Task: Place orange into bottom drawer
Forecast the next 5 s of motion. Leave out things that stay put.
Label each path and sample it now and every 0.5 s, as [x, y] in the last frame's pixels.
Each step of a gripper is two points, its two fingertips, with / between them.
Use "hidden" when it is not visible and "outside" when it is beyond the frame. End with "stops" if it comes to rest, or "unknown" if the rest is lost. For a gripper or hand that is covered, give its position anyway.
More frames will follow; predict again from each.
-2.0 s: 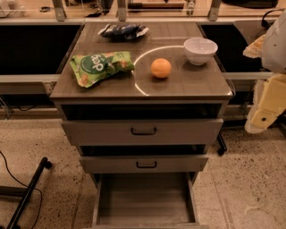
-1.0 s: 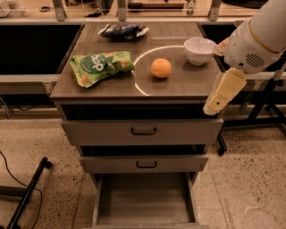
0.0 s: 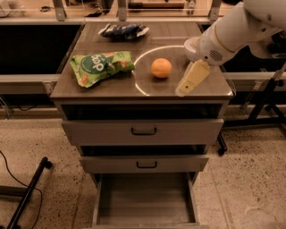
orange: [161, 68] [161, 68] [161, 68] [161, 68] [161, 68] [157, 69] [150, 74] [154, 71] [158, 72] [154, 90] [157, 108]
robot gripper: [180, 93]/[191, 45] [169, 89]/[184, 45] [161, 86]/[177, 47] [156, 87]/[172, 51] [150, 88]/[166, 55] [146, 88]/[160, 59] [143, 84]/[150, 69] [147, 80]/[153, 64] [150, 83]/[157, 64] [148, 102]/[153, 82] [150, 119]/[155, 99]

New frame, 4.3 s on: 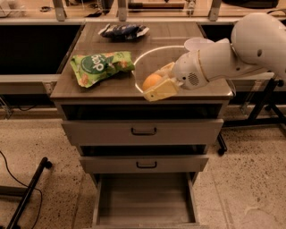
orange: [153, 85] [156, 102] [159, 120] [160, 138] [158, 155] [157, 156] [155, 168] [151, 183] [144, 195] [139, 203] [139, 202]
robot gripper: [147, 96]/[152, 76] [149, 113]/[154, 94] [151, 130]/[156, 111] [152, 148]/[157, 128] [151, 165]/[155, 146] [150, 166]/[155, 147] [147, 177]/[152, 159] [144, 192]/[149, 174] [137, 204]/[143, 187] [132, 211]/[138, 195] [133, 210]/[139, 194]

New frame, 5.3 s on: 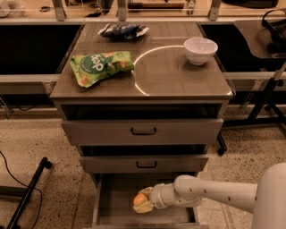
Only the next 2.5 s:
robot gripper: [135, 209]/[140, 192] [136, 207]/[141, 191] [138, 204]/[143, 190] [138, 203]/[144, 188] [141, 207]/[152, 188] [147, 214]/[162, 188]

